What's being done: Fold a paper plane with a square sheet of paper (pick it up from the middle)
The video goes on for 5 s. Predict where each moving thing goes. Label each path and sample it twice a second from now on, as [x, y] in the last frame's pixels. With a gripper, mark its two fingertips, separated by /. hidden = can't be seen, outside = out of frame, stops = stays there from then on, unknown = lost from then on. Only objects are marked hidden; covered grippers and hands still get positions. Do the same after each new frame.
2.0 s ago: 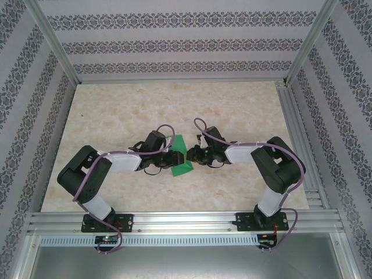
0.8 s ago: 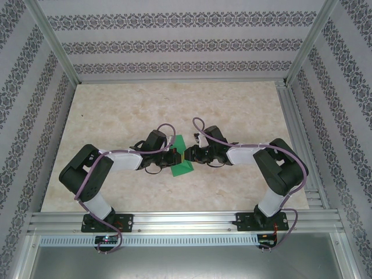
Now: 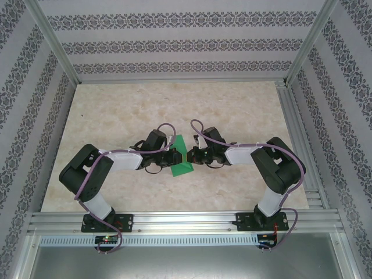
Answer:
robot's right gripper: [186, 160]/[186, 160] [187, 159]/[187, 159] [188, 159]/[188, 159] [187, 159]/[188, 159] [186, 158]/[189, 159] [190, 157]/[193, 158] [189, 162]/[192, 162] [190, 164]/[193, 164] [191, 164]/[193, 164] [192, 164]/[192, 164] [190, 160]/[194, 161]

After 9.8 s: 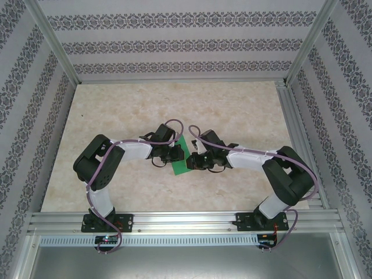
robot's right gripper: [187, 166]/[189, 166] [189, 168]/[191, 168] [190, 163]/[194, 163] [191, 166]/[197, 166] [190, 167]/[193, 167] [190, 169]/[191, 168] [190, 168]/[191, 168] [189, 167]/[192, 167] [187, 161]/[189, 161] [186, 168]/[186, 168] [185, 166]/[186, 166]

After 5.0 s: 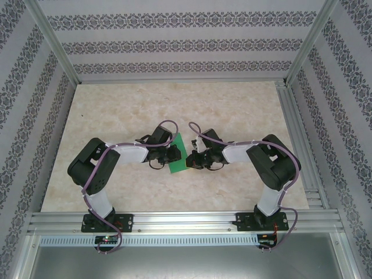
robot's left gripper: [178, 158]/[180, 158] [178, 158]/[180, 158] [175, 157]/[177, 157] [164, 151]/[166, 150] [176, 159]/[177, 158] [171, 158]/[173, 157] [178, 155]/[179, 154] [175, 158]/[176, 158] stops
robot's right gripper: [185, 166]/[186, 166] [184, 162]/[184, 163] [186, 164]/[186, 165] [185, 165]/[186, 165] [185, 165]/[186, 165] [185, 165]/[186, 165] [185, 165]/[186, 165] [185, 164]/[186, 165] [177, 159]/[178, 159] [177, 159]/[177, 160] [181, 165]/[182, 165]

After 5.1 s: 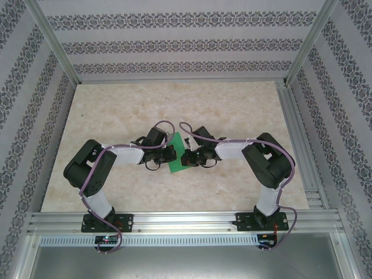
green folded paper: [176, 152] [176, 152] [176, 152] [176, 152] [176, 152] [166, 145] [156, 137] [146, 130] [156, 135] [165, 140] [175, 145]
robot's left gripper: [175, 158]/[175, 157] [175, 158]/[175, 158] [172, 151]/[178, 149] [166, 157]/[174, 154] [170, 160]/[178, 157] [177, 155]/[180, 154] [171, 144]/[171, 144] [155, 139]/[156, 139] [169, 149]/[170, 150] [176, 154]/[182, 158] [170, 142]/[184, 145]
robot's right gripper: [181, 165]/[182, 165] [190, 168]/[191, 169] [189, 150]/[195, 151] [183, 152]/[190, 152] [185, 150]/[191, 150] [185, 149]/[191, 150] [193, 136]/[207, 138] [214, 135]/[231, 140] [227, 135]/[243, 143] [227, 139]/[243, 149] [202, 146]/[217, 152]

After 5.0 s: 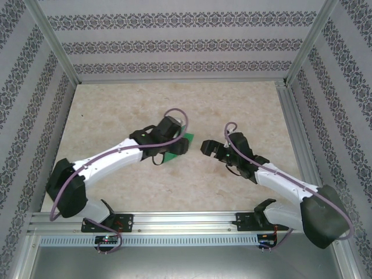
green folded paper: [175, 145] [177, 146] [179, 146] [181, 152] [182, 154] [186, 158] stops
robot's left gripper: [171, 142]/[185, 145] [144, 150]/[155, 147] [147, 150]/[156, 147] [169, 155]/[175, 155] [176, 155]/[180, 155] [178, 153]/[182, 153] [180, 153]/[183, 152] [181, 152]/[184, 152] [182, 148]/[186, 147] [183, 160]/[185, 160] [182, 160]/[184, 160]
robot's right gripper: [203, 146]/[218, 152] [170, 152]/[181, 156] [176, 158]/[176, 158] [186, 167]/[188, 168] [188, 169]/[191, 170] [193, 171]/[193, 171] [197, 175]/[197, 175] [192, 166]/[192, 166] [198, 173]/[198, 173] [197, 171]/[197, 171] [189, 163]/[190, 164]

